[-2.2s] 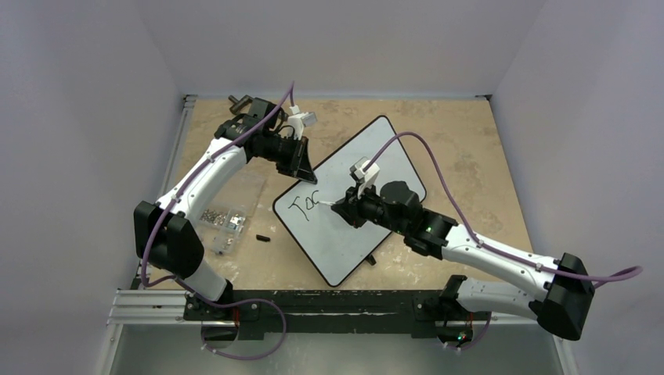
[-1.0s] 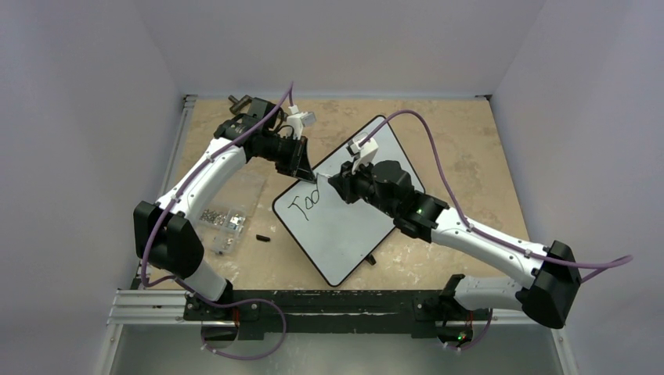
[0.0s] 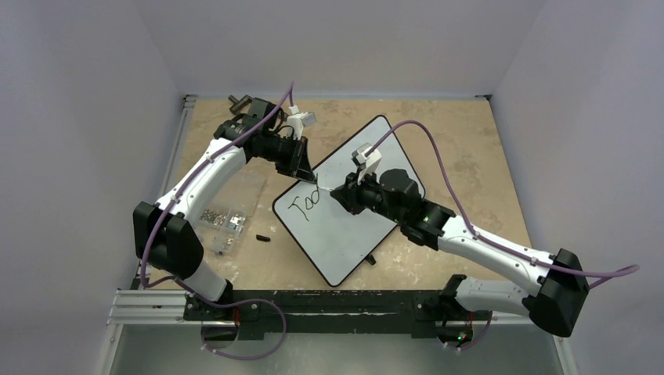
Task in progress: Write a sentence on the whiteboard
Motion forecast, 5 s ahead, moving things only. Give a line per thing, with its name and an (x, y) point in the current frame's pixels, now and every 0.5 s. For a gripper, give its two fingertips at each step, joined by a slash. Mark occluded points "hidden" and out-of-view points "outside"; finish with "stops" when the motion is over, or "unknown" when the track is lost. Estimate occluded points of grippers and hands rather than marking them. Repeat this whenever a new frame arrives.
white marker pen: (332, 192) (334, 197) (338, 199) (345, 194) (350, 183) (349, 183) (345, 184) (341, 187) (341, 192) (343, 190) (342, 185)
robot's right gripper: (332, 192)/(334, 190) (335, 197)/(337, 195) (340, 200)/(342, 198) (345, 195)/(347, 194) (351, 183)/(354, 181) (349, 183)/(351, 182) (345, 184)/(347, 183) (339, 187)/(341, 185) (341, 194)/(343, 192) (344, 190)/(346, 189) (342, 184)/(344, 183)

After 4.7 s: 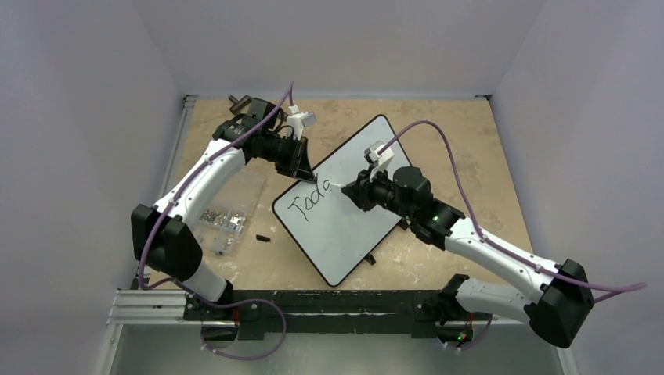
white marker pen: (343, 187) (342, 185) (343, 186) (345, 187) (347, 188) (346, 184) (344, 179) (348, 185) (347, 177) (347, 174) (350, 179)
robot's right gripper: (344, 187)/(346, 186) (342, 184)/(344, 183) (343, 186)/(345, 185) (346, 187)/(348, 185) (347, 188)/(349, 187) (346, 179)/(349, 177) (344, 178)/(347, 176) (349, 185)/(351, 183) (349, 176)/(351, 174) (347, 171)/(350, 170) (350, 179)/(352, 177)

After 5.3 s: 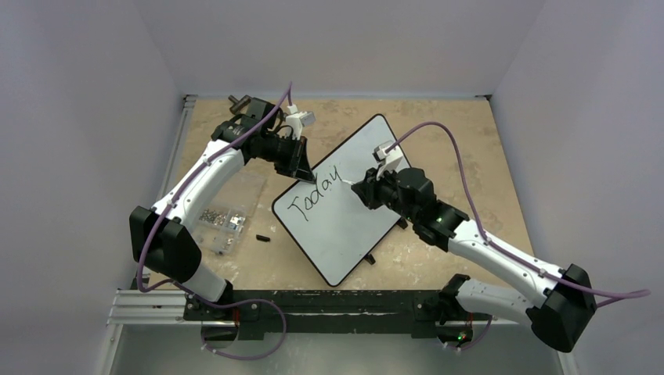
white marker pen: (353, 185) (351, 194) (345, 192) (349, 186) (352, 180) (353, 171) (351, 167) (351, 168) (353, 169) (358, 166) (359, 161)
robot's right gripper: (353, 185)/(356, 184) (350, 194)/(352, 193) (345, 192)/(347, 191) (349, 191)/(351, 189) (352, 181)/(355, 180) (353, 169)/(356, 168) (351, 166)/(354, 165) (350, 167)/(353, 166) (353, 170)/(355, 169) (359, 167)/(362, 166) (360, 160)/(362, 159)

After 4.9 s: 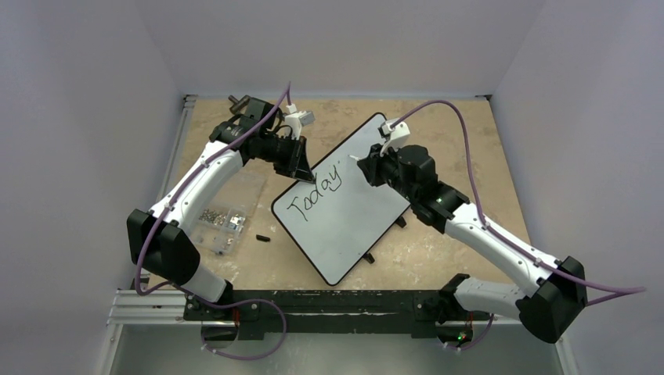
white marker pen: (359, 162) (357, 161) (354, 163) (355, 171) (359, 171) (361, 169) (364, 177) (361, 179) (359, 175) (359, 177) (354, 192)
robot's right gripper: (360, 161)/(363, 160) (359, 160)/(362, 159) (354, 162)/(357, 161) (355, 171)/(357, 170) (360, 171)/(363, 170) (362, 169)/(365, 168) (364, 177)/(367, 176) (361, 179)/(364, 178) (359, 175)/(362, 174) (360, 176)/(363, 175) (354, 191)/(356, 189)

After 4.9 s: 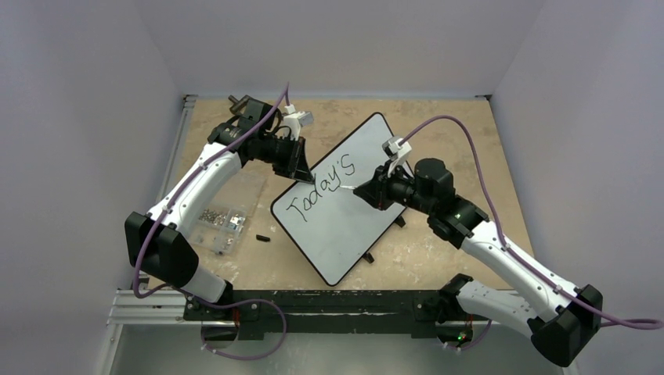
white marker pen: (355, 189) (348, 203) (340, 214) (336, 218) (332, 218) (328, 214) (326, 218) (331, 223) (329, 227) (326, 232) (323, 230)
robot's right gripper: (355, 189)/(357, 187) (350, 204)/(351, 202) (341, 215)/(342, 213) (336, 220)/(337, 218) (331, 217)/(333, 215) (328, 213)/(330, 211) (326, 218)/(327, 216) (332, 223)/(333, 221) (333, 236)/(334, 234) (326, 233)/(328, 231) (324, 228)/(325, 226)

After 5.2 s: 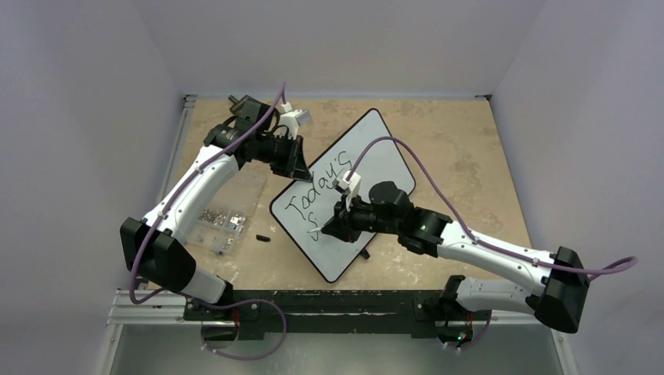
white marker pen: (323, 229) (323, 225) (328, 216) (331, 214) (331, 211) (331, 214) (334, 218) (333, 215) stops
robot's right gripper: (323, 228)/(324, 226) (324, 223)/(325, 221) (328, 214)/(330, 213) (331, 214)/(333, 212) (331, 211)/(333, 209) (331, 212)/(333, 210) (334, 217)/(336, 216) (334, 214)/(336, 212) (332, 207)/(334, 205) stops

